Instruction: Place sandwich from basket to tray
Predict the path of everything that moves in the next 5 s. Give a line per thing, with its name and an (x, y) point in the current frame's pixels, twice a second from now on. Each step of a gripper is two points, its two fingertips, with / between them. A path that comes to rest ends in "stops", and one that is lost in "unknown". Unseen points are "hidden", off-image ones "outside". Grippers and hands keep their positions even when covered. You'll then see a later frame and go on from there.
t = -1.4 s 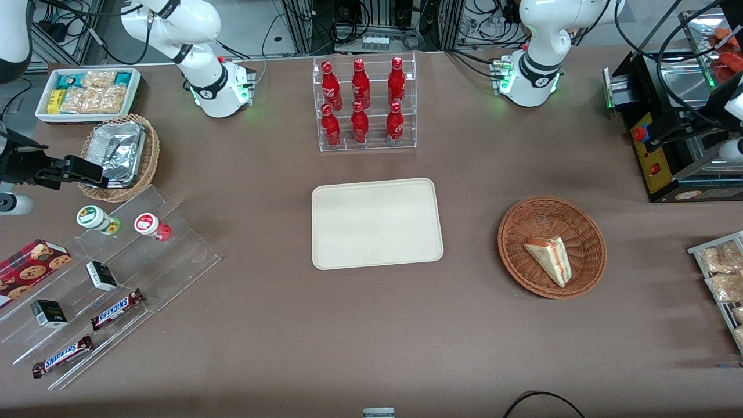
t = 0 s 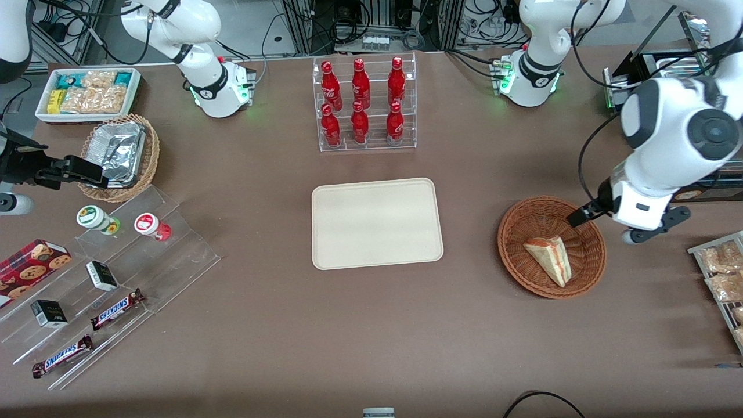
triangular sandwich: (550, 258) (550, 258) (550, 258) (551, 258) (553, 260) (554, 259) (540, 240) (484, 235) (426, 230) (388, 225) (378, 222)
gripper: (573, 223)/(605, 206) (554, 229)/(581, 212) (546, 244)/(571, 228) (541, 251)/(566, 235) (545, 253)/(556, 246) (553, 252)/(559, 249) (544, 227)/(550, 225) (475, 212)/(481, 210) (416, 205)/(421, 204) (383, 202)/(388, 202) (375, 203)/(380, 202)

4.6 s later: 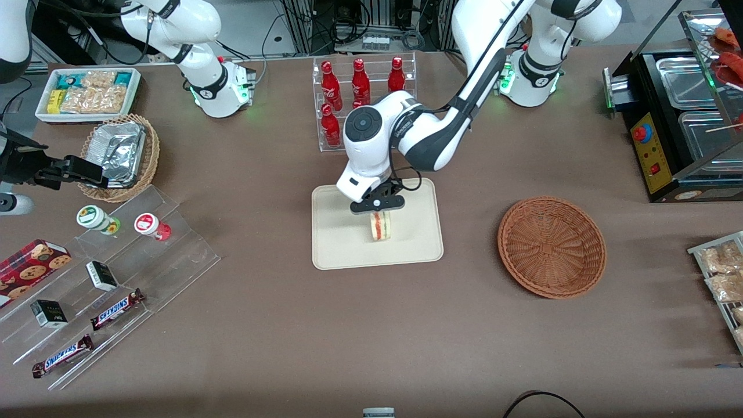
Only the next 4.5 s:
gripper: (377, 202)/(382, 201) (375, 203)/(380, 202) (376, 199)/(381, 198) (366, 198)/(387, 195) (372, 195)/(405, 188) (426, 196)/(464, 185) (498, 190)/(540, 178) (575, 169)/(622, 161) (629, 161)/(676, 157) (636, 162)/(684, 160)

